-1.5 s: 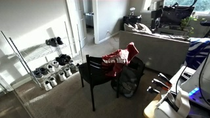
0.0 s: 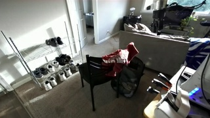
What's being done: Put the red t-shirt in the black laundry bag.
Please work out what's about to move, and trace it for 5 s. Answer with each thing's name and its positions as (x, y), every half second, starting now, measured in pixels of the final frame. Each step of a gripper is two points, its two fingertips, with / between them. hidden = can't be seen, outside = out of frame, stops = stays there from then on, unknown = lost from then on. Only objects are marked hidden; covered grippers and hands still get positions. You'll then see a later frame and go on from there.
gripper: (155, 33)/(158, 35) (151, 28)/(159, 32) (152, 25)/(162, 30) (152, 25)/(162, 30) (152, 25)/(162, 30) (142, 28)/(153, 35) (134, 32)/(144, 41) (123, 28)/(129, 36) (114, 30)/(118, 39) (114, 35)/(117, 43) (114, 35)/(117, 43)

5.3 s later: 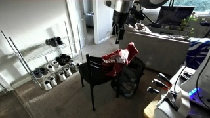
red t-shirt: (119, 60) (119, 60) (119, 60) (119, 60) (119, 60) (119, 60) (119, 59) (119, 59) (118, 56) (120, 50) (122, 47)
gripper: (114, 35)/(117, 43) (114, 34)/(116, 42) (114, 32)/(118, 40) (116, 40)/(121, 47) (117, 46)/(122, 52) (117, 48)/(120, 53) (117, 49)/(118, 51) (118, 50)/(118, 50) (118, 39)/(118, 39) (124, 24)/(124, 24) (127, 17)/(127, 17)

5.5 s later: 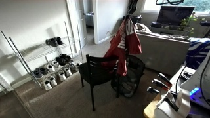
red t-shirt: (122, 47) (126, 40) (130, 33) (134, 28) (137, 24) (139, 24) (140, 24) (142, 23) (144, 22) (147, 22) (147, 23)
gripper: (127, 18)/(127, 18) (129, 11)/(129, 11) outside outside outside outside outside outside outside outside outside

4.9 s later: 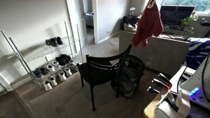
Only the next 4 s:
red t-shirt: (148, 23) (142, 26) (143, 30) (136, 66) (135, 68) stops

